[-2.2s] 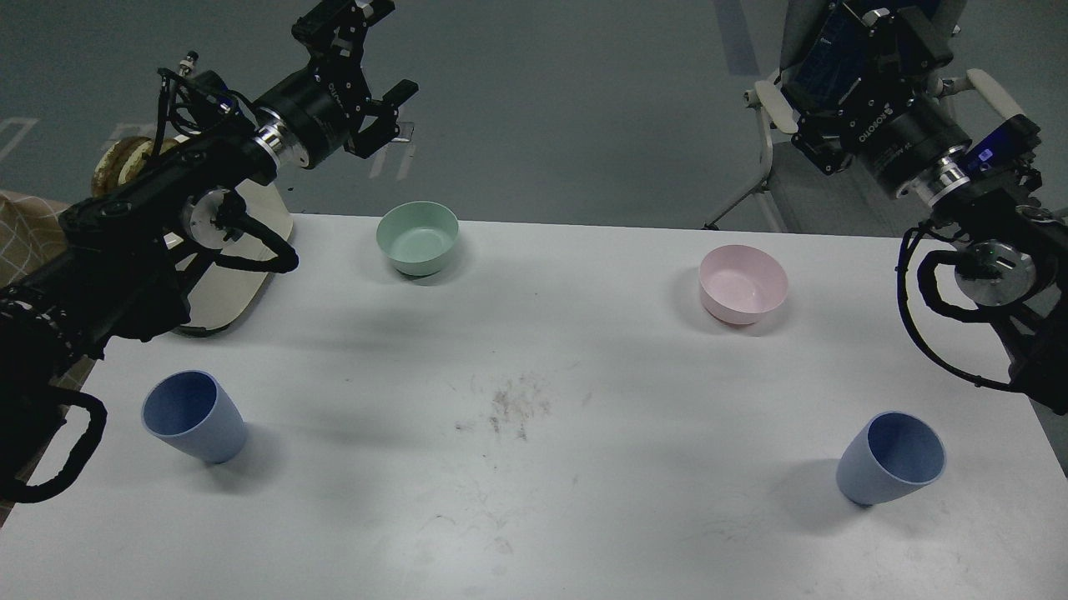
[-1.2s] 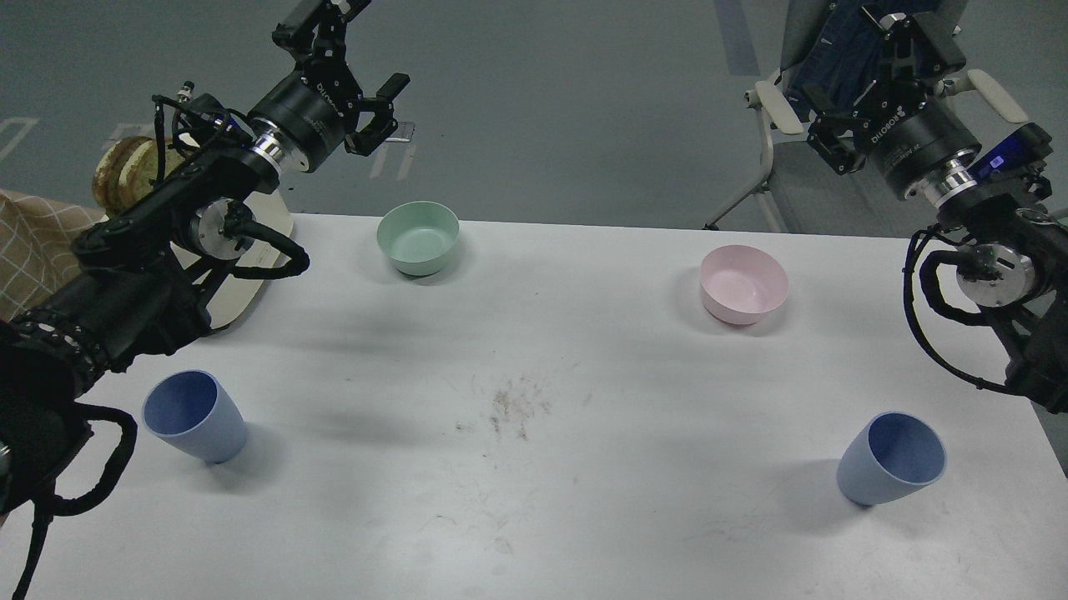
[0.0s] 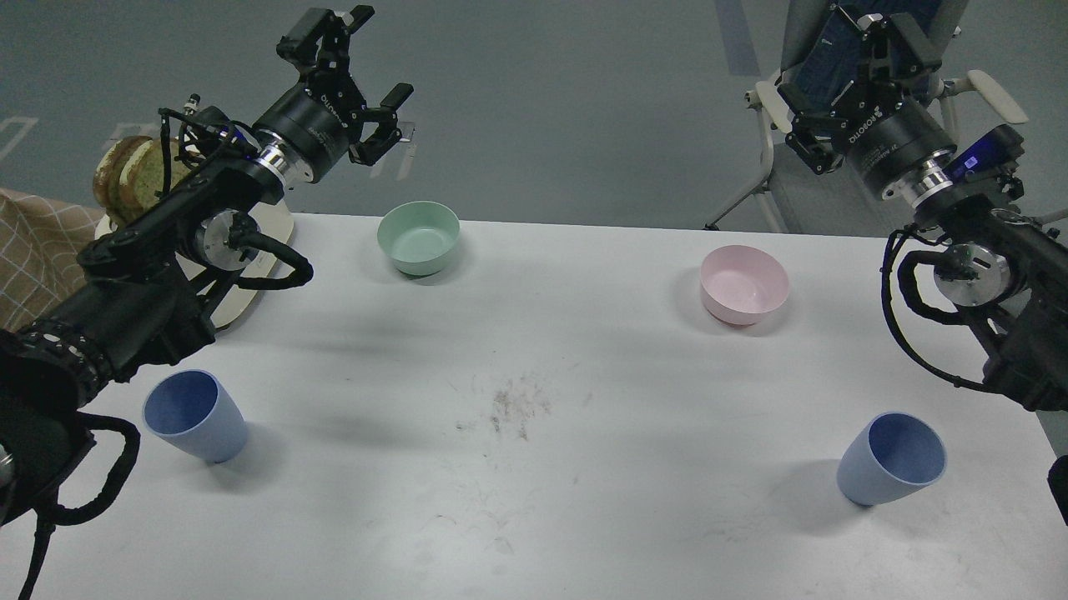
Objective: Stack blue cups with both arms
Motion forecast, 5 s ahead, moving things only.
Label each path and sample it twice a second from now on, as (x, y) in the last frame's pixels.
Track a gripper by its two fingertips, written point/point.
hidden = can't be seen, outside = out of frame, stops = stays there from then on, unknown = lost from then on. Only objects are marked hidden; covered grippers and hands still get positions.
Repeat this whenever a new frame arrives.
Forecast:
blue cup: (197, 417) (197, 417) (197, 417) (197, 417) (197, 417) (197, 417) (203, 389) (300, 303) (444, 333) (523, 374) (520, 389)
left gripper: (370, 12)/(411, 88) (375, 16)/(403, 89) (338, 66)/(319, 115) (217, 270)/(179, 278) (189, 382)/(161, 391) (185, 389)/(163, 398) (183, 362)/(162, 375) (280, 273)/(254, 291) (438, 298)/(409, 317) (523, 337)/(493, 357) (517, 347)/(494, 370)
right gripper: (843, 10)/(783, 88) (844, 10)/(783, 89) (847, 13)/(786, 93) (844, 20)/(784, 98) (841, 27)/(783, 104) (837, 31)/(779, 108) (840, 23)/(782, 100) (849, 3)/(795, 45) (837, 0)/(784, 11) (825, 0)/(771, 0) (829, 0)/(772, 0)

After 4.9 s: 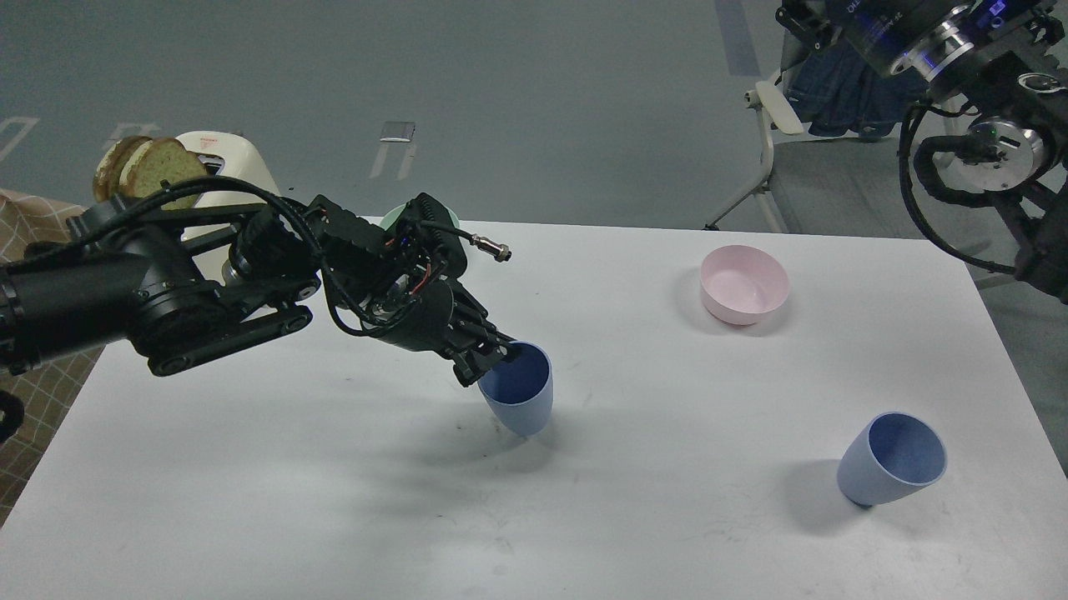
blue cup: (889, 460) (889, 460) (889, 460) (889, 460) (889, 460) (889, 460) (889, 460) (891, 441) (894, 388) (791, 266) (597, 278)
left gripper: (516, 352)/(486, 372) (520, 334)/(516, 367) (526, 290)/(549, 336) (493, 41)/(464, 79) (419, 1)/(456, 44) (441, 3)/(463, 58) (465, 7)/(470, 73) (475, 9)/(472, 79) (478, 10)/(475, 80) stops
right gripper: (824, 0)/(768, 0) (840, 0)/(783, 0) (867, 0)/(809, 0) (973, 5)/(960, 82) (1027, 268)/(1053, 283) (974, 344)/(1002, 355) (920, 415)/(949, 425) (905, 427)/(935, 434) (922, 381)/(952, 389) (819, 248)/(849, 259) (613, 244)/(642, 262)

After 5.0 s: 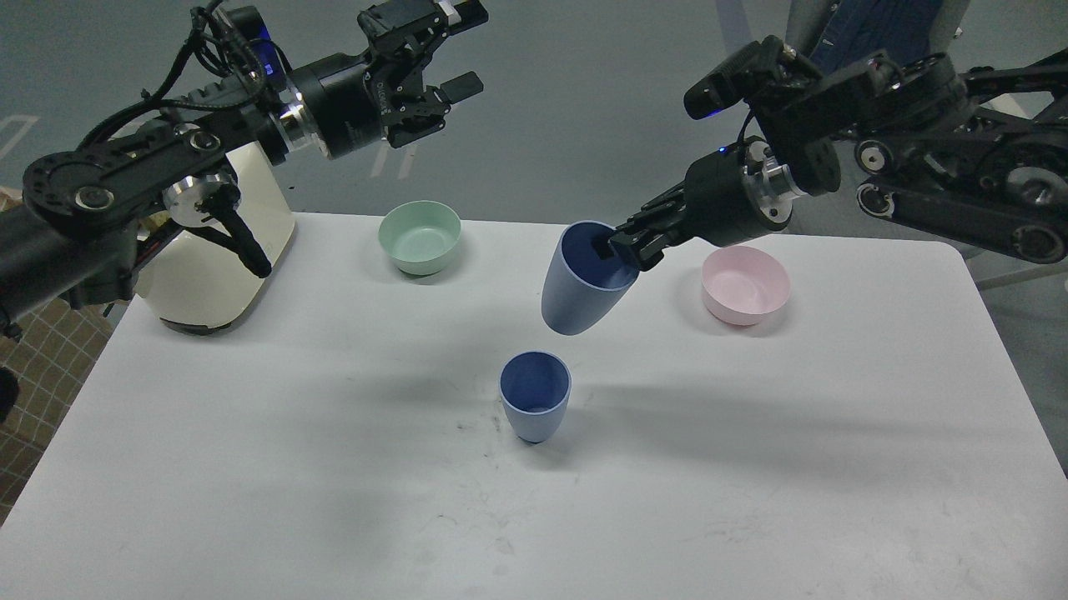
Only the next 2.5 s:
blue cup: (587, 278) (536, 321) (537, 340) (534, 359) (533, 373) (531, 375)
left gripper: (486, 12)/(481, 82) (481, 10)/(476, 80) (477, 7)/(472, 78) (471, 3)/(468, 73) (445, 0)/(457, 58) (375, 0)/(434, 36)
right gripper: (602, 243)/(631, 262) (549, 285)/(578, 305) (547, 303)/(576, 323) (533, 265)/(561, 281) (595, 178)/(605, 187) (855, 0)/(796, 18)

